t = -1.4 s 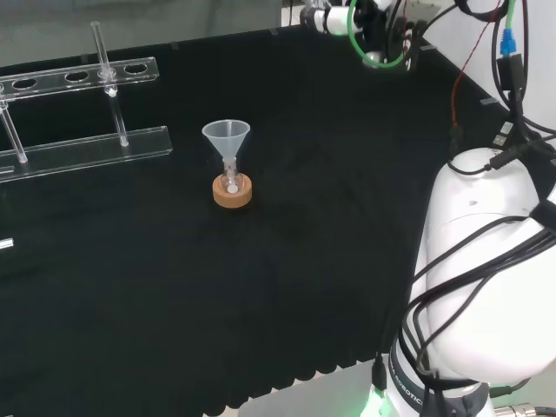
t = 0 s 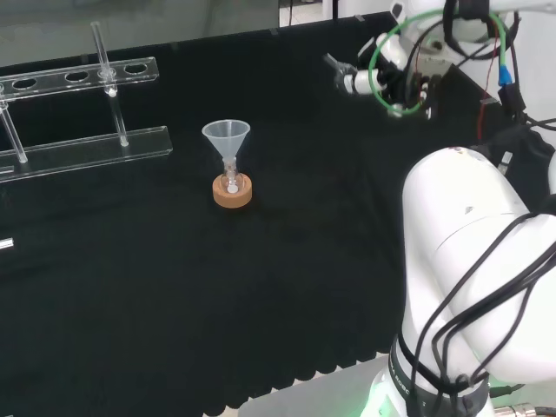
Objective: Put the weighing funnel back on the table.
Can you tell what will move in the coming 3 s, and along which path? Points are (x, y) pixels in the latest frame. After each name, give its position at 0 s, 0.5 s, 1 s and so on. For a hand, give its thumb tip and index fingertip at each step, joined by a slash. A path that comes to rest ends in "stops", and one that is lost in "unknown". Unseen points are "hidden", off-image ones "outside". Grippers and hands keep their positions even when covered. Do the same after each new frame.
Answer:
small glass weighing funnel: (344, 71) (347, 111) (346, 138) (346, 147) (346, 153) stops
robot hand: (339, 82)/(358, 67) (341, 119)/(358, 105) (339, 144)/(355, 130) (339, 153)/(356, 135) (341, 159)/(359, 136) (325, 124)/(347, 93) (293, 66)/(319, 31)

